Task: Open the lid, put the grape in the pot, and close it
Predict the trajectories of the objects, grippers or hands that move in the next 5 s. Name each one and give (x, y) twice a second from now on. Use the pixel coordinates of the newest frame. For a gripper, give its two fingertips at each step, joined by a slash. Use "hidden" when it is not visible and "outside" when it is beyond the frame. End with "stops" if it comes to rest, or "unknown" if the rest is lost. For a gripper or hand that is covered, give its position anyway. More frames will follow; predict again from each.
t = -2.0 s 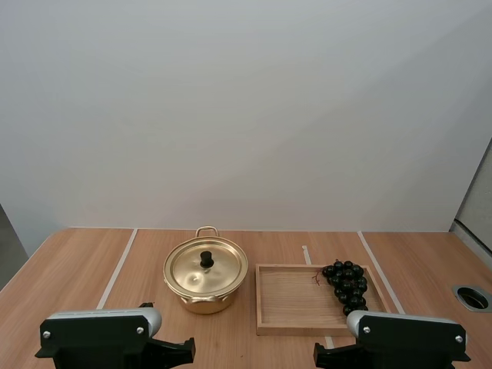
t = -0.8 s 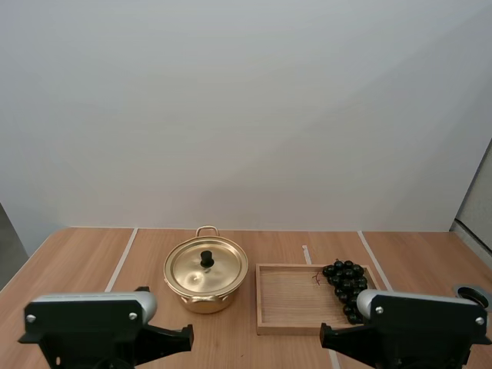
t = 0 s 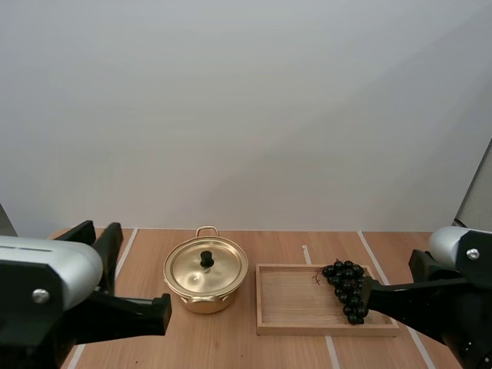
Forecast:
gold pot lid with black knob: (206, 266) (206, 266) (206, 266) (206, 266) (206, 266) (207, 265) (206, 216) (202, 179) (197, 148) (191, 117) (191, 115)
robot's left gripper: (91, 234)/(112, 235) (118, 240)/(174, 254) (178, 227)/(210, 247) (197, 242)/(223, 259) (198, 246)/(221, 263) (205, 254)/(214, 261) (204, 209)/(214, 216) (193, 143)/(205, 153) (185, 102)/(200, 114) (184, 100)/(199, 111) (184, 98)/(199, 109)
robot's right gripper: (416, 264)/(420, 265) (387, 260)/(449, 271) (374, 270)/(426, 277) (377, 276)/(434, 283) (378, 282)/(435, 288) (383, 281)/(441, 287) (377, 270)/(429, 269) (341, 283)/(380, 276) (342, 294)/(377, 290) (333, 297)/(367, 293) (337, 291)/(358, 290)

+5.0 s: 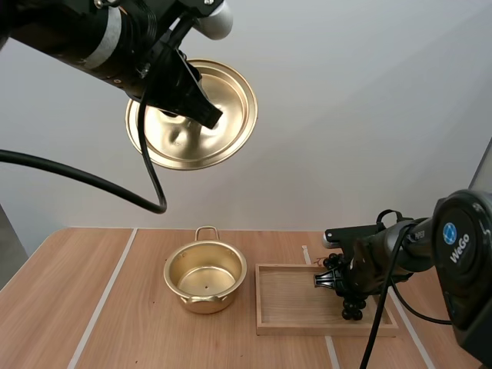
gold pot lid with black knob: (191, 115) (144, 34) hidden hidden hidden hidden hidden hidden hidden hidden hidden
bunch of dark grapes: (346, 283) (283, 236) (209, 232) (208, 260) (209, 271) (211, 271) (210, 272) (209, 273) (209, 273) (208, 274) (203, 272)
robot's left gripper: (184, 98)/(199, 109) outside/(184, 4) outside outside outside outside outside outside stops
robot's right gripper: (337, 291)/(358, 290) (306, 234)/(326, 228) (212, 236)/(229, 220) (200, 261)/(217, 243) (206, 266)/(231, 240) (229, 232)/(229, 232) (214, 266)/(240, 240) (212, 287)/(231, 262) (213, 280)/(217, 275) (212, 284)/(215, 279) (204, 254)/(208, 250)

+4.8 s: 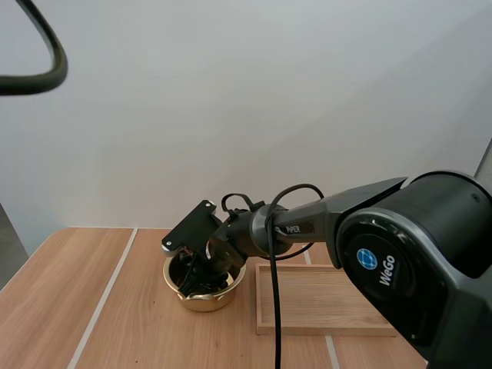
gold pot lid with black knob: hidden hidden hidden hidden hidden hidden hidden (152, 125) (188, 239) (200, 255) (203, 261)
robot's left gripper: outside outside outside outside outside outside outside (161, 134)/(174, 145) (186, 229)/(195, 239) (200, 241)/(208, 249) (202, 245)/(210, 253)
robot's right gripper: (206, 269)/(210, 265) (201, 261)/(205, 257) (200, 267)/(220, 248) (199, 251)/(222, 232) (206, 251)/(206, 251) (208, 251)/(208, 251) (267, 203)/(267, 203) (372, 219)/(372, 219) (373, 238)/(373, 237) (375, 238)/(375, 238) (370, 239)/(371, 239)

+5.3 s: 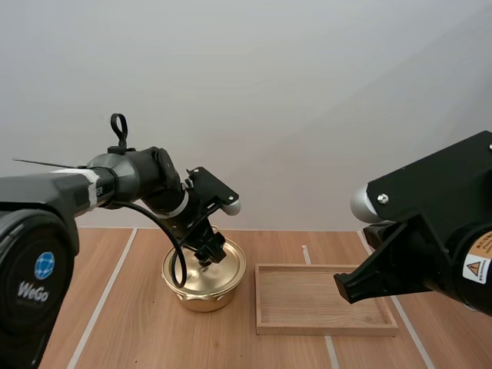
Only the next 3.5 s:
robot's left gripper: (196, 239)/(217, 260) (192, 209)/(196, 213) (146, 187)/(146, 187) (122, 216)/(122, 216) (134, 253)/(134, 253) (145, 290)/(145, 290) (147, 311)/(147, 311) (147, 310)/(147, 310)
robot's right gripper: (370, 239)/(371, 239) (371, 239)/(371, 239) (374, 236)/(374, 236) (385, 253)/(385, 253) (361, 261)/(361, 261) (357, 311)/(357, 311) (357, 326)/(357, 326) (357, 326)/(357, 326)

